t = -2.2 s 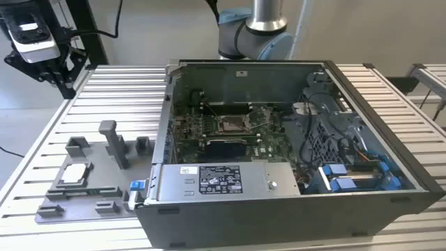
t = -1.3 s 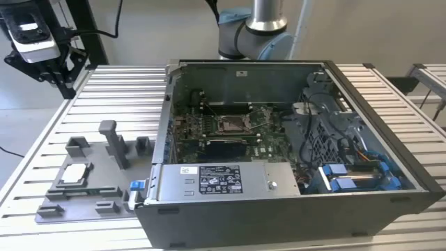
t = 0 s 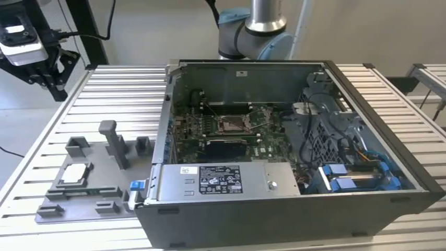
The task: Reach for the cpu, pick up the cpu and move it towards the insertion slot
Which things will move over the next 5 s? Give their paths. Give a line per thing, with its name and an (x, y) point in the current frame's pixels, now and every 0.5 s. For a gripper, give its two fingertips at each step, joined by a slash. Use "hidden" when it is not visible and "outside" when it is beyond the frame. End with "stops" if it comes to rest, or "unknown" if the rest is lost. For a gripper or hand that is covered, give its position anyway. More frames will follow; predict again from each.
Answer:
black two-finger gripper: (59, 100)/(64, 99) (52, 105)/(58, 103) (49, 107)/(55, 106) (48, 107)/(54, 106) (38, 106)/(63, 105) (34, 106)/(66, 104) (32, 106)/(67, 104) (32, 107)/(67, 106) (33, 110)/(67, 108) (34, 113)/(68, 112) (35, 116)/(69, 115)

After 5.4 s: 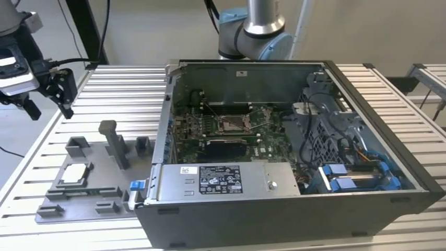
black two-finger gripper: (36, 119)/(69, 117) (38, 122)/(70, 120) (40, 125)/(72, 123) (41, 128)/(73, 126) (43, 132)/(74, 130) (44, 136)/(75, 134) (45, 140)/(76, 138) (46, 144)/(77, 142) (46, 149)/(77, 147) (47, 153)/(78, 151) (48, 157)/(79, 155)

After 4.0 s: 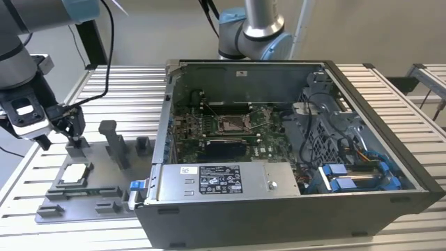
black two-finger gripper: (46, 149)/(77, 147) (47, 153)/(78, 151) (48, 157)/(79, 155) (49, 160)/(80, 159) (51, 164)/(82, 162) (53, 166)/(83, 164) (54, 169)/(84, 166) (56, 171)/(85, 168) (57, 173)/(86, 170) stops

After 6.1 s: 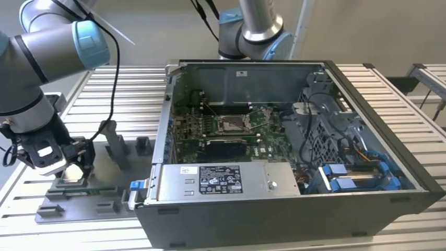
silver square CPU chip: (74, 173) (73, 173) (73, 173) (72, 173) (71, 172) (70, 171) (69, 169) (68, 168) (66, 166) (64, 162) (60, 158)
black two-finger gripper: (59, 176)/(87, 174) (60, 176)/(87, 174) (60, 176)/(86, 174) (61, 176)/(85, 174) (61, 175)/(85, 173) (59, 174)/(84, 171) (58, 172)/(82, 169) (57, 170)/(81, 168) (55, 168)/(80, 166) (53, 166)/(78, 163) (50, 161)/(75, 159)

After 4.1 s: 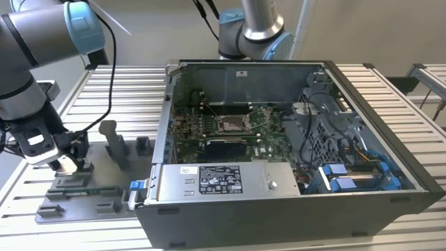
silver square CPU chip: (66, 165) (63, 162) (60, 157) (56, 152) (55, 150) (52, 147) (49, 143) (45, 139) (41, 134) (38, 130) (34, 125)
black two-finger gripper: (55, 168)/(80, 165) (53, 165)/(78, 162) (49, 160)/(75, 158) (45, 154)/(71, 152) (43, 152)/(70, 150) (40, 150)/(68, 147) (37, 146)/(65, 143) (33, 141)/(62, 139) (30, 136)/(59, 134) (25, 132)/(56, 130) (21, 127)/(52, 125)

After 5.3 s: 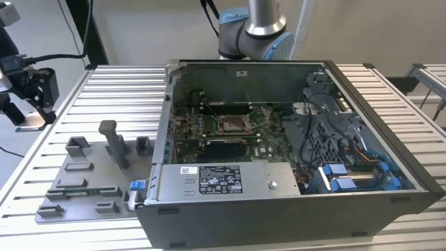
silver square CPU chip: (31, 122) (30, 119) (28, 117) (26, 114) (24, 111) (34, 111) (45, 110) (58, 109) (72, 109) (81, 109) (86, 109)
black two-finger gripper: (19, 124)/(50, 122) (17, 121)/(49, 119) (15, 118)/(47, 117) (13, 116)/(46, 114) (12, 113)/(44, 111) (22, 112)/(54, 110) (32, 112)/(64, 110) (46, 111)/(77, 109) (59, 111)/(89, 109) (68, 111)/(98, 109) (74, 111)/(104, 109)

